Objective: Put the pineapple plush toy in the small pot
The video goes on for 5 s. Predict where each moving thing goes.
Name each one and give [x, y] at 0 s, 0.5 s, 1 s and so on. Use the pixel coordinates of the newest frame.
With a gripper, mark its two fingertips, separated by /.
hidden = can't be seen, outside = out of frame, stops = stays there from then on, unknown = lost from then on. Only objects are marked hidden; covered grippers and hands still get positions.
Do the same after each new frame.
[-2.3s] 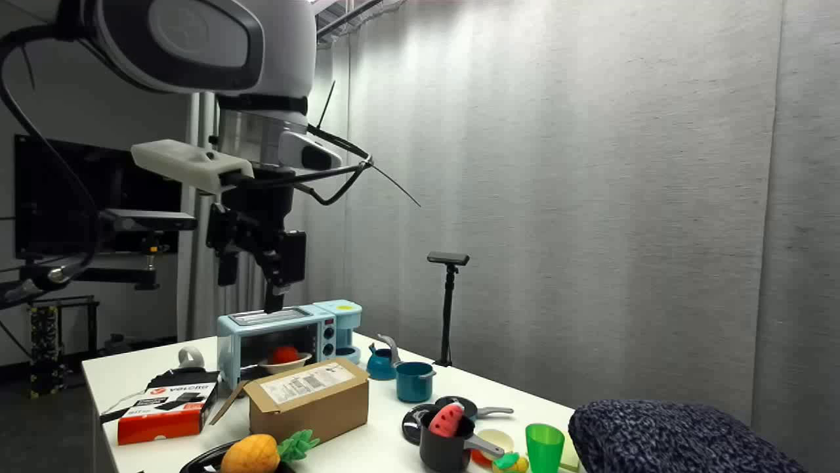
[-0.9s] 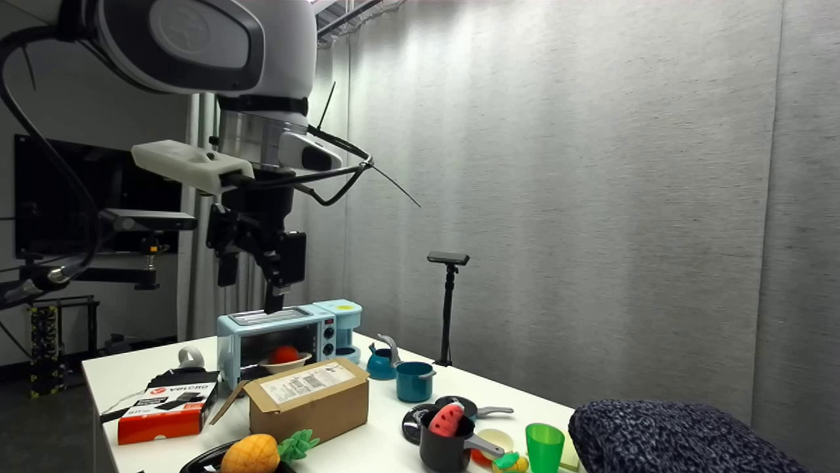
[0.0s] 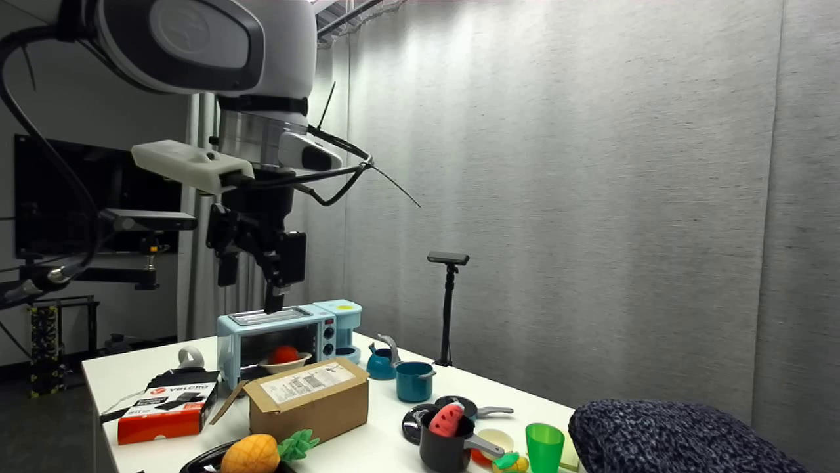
gripper: [272, 311]/[230, 286] [300, 322]/[260, 297] [293, 375]/[258, 344] [294, 376]/[259, 345] [293, 379]/[258, 348] [287, 402]/[259, 369] [276, 423]/[248, 395] [262, 457]/[229, 431] [271, 471]/[231, 453] outside/[224, 458] [267, 467]/[234, 442]

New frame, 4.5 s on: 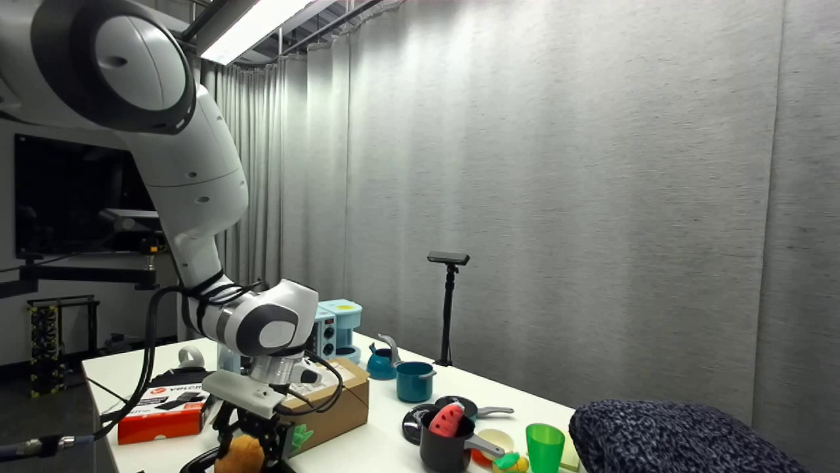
pineapple plush toy: [256, 455] [255, 455] [254, 455] [258, 455] [266, 455] [302, 438] [355, 417] [373, 415] [397, 411] [427, 403] [458, 395]
gripper: outside/[224, 456] [267, 468]/[234, 443] outside/[223, 453] [266, 457]/[243, 446] [255, 457]/[247, 454] [296, 437]/[290, 434] [351, 411]/[345, 408] [364, 412]/[358, 408] [388, 413]/[383, 410] [428, 412]/[422, 409] [453, 395]/[447, 393]

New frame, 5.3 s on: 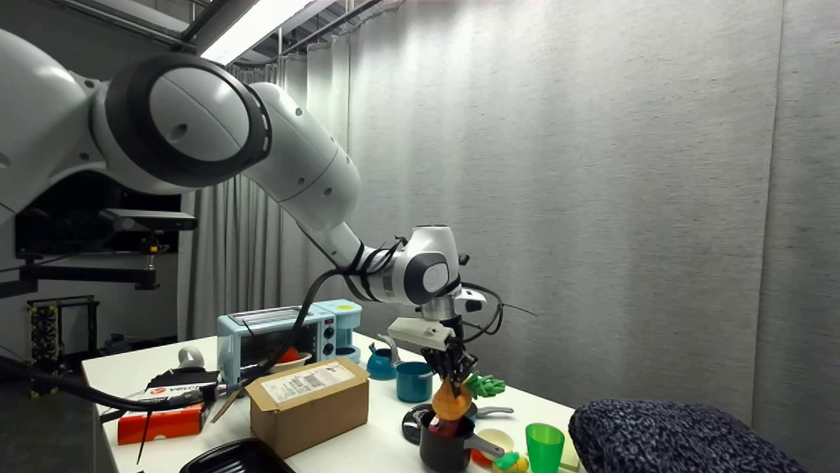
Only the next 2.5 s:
pineapple plush toy: [462, 395] [453, 409] [451, 411] [459, 418] stops
gripper: [456, 396]/[450, 394] [443, 413]/[438, 410] [448, 416]/[432, 409] [461, 400]/[429, 388] [434, 363]/[401, 352] [412, 339]/[377, 329]

